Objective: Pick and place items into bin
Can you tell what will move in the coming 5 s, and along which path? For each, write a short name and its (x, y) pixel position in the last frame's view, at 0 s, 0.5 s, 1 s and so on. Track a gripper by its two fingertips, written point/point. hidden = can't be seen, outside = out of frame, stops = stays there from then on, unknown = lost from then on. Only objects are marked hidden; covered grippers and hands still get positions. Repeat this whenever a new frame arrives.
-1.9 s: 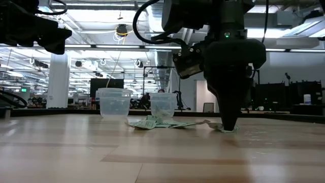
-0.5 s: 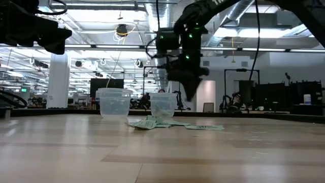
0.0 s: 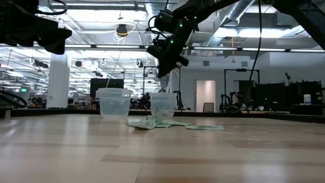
green paper packet: (162, 81) (163, 82) (164, 84) (162, 111) stops
green paper packet: (205, 128) (205, 128) (205, 128) (205, 128) (205, 128) (205, 128) (206, 128) (207, 128) (205, 127) (197, 125) (202, 120)
robot's right gripper: (159, 77)/(159, 77) (158, 78)/(160, 78) (156, 77)/(159, 78) (168, 81)/(171, 82) (176, 71)/(178, 75) (191, 95)/(193, 97) (201, 114)/(203, 114) (214, 131)/(214, 130) (211, 131)/(210, 131) (196, 130)/(196, 130) (216, 125)/(216, 125)

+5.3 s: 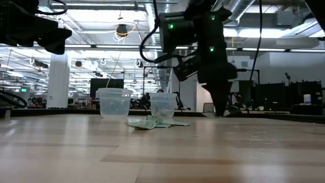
green paper packet: (216, 114) (204, 111) (172, 87) (163, 80) (163, 87) (163, 102) (163, 110) stops
robot's left gripper: (70, 33)/(58, 26) (70, 33)/(58, 26) (70, 33)/(58, 26) (70, 33)/(58, 26) (70, 33)/(58, 26) (70, 33)/(58, 26) (70, 33)/(58, 26) (70, 33)/(58, 26) (70, 32)/(59, 22) (70, 24)/(58, 13) (64, 27)/(50, 15)
robot's right gripper: (220, 116)/(220, 116) (206, 113)/(206, 113) (171, 87)/(171, 87) (162, 78)/(162, 78) (159, 77)/(160, 77) (149, 71)/(150, 72) (158, 86)/(157, 88) (169, 71)/(169, 72) (196, 46)/(196, 46) (208, 60)/(208, 60) (205, 72)/(205, 72)

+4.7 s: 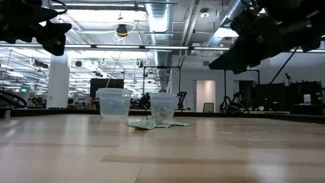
robot's left gripper: (70, 24)/(58, 13) (68, 30)/(52, 17) (83, 44)/(64, 33) (100, 60)/(83, 50) (125, 76)/(112, 69) (150, 92)/(140, 92) (161, 103)/(154, 106) (161, 106)/(155, 109) (159, 107)/(154, 109) (156, 107)/(153, 107) (159, 103)/(156, 103)
robot's right gripper: (209, 66)/(209, 67) (202, 72)/(202, 72) (200, 76)/(200, 76) (205, 79)/(204, 79) (204, 81)/(204, 81) (206, 85)/(205, 85) (207, 86)/(207, 87) stops

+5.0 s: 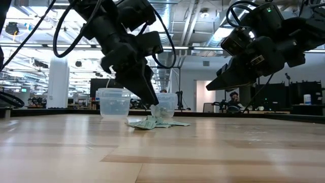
green paper packet: (154, 120) (157, 121) (157, 121) (156, 118) (155, 115) (155, 110) (151, 96) (128, 64) (112, 74) (113, 88) (114, 102)
robot's left gripper: (159, 103)/(156, 103) (162, 122)/(160, 125) (161, 122)/(160, 124) (159, 119)/(159, 120) (162, 109)/(162, 109) (163, 108)/(163, 108) (162, 88)/(162, 88) (130, 57)/(130, 57) (117, 70)/(117, 70) stops

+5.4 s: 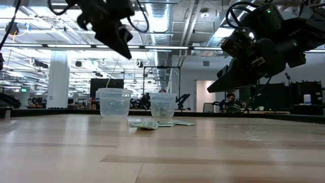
robot's left gripper: (131, 57)/(128, 55) (128, 55)/(122, 53) (145, 76)/(144, 77) (144, 77)/(141, 78) (148, 71)/(143, 67) (146, 69)/(140, 62) (154, 102)/(146, 102) (155, 126)/(147, 130) (153, 128)/(146, 131) (151, 128)/(147, 130) (146, 77)/(143, 77)

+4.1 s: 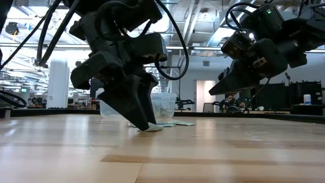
green paper packet: (150, 127) (149, 127) (149, 127) (149, 127) (149, 127) (147, 127) (146, 127) (147, 122) (139, 98) (123, 71) (112, 77)
robot's left gripper: (153, 128)/(146, 131) (149, 125)/(144, 127) (148, 70)/(145, 69) (147, 102)/(140, 104) (152, 112)/(141, 116) (153, 125)/(142, 129) (151, 126)/(144, 129) (148, 127)/(147, 127) (144, 99)/(144, 99) (121, 65)/(121, 65) (108, 77)/(108, 77)

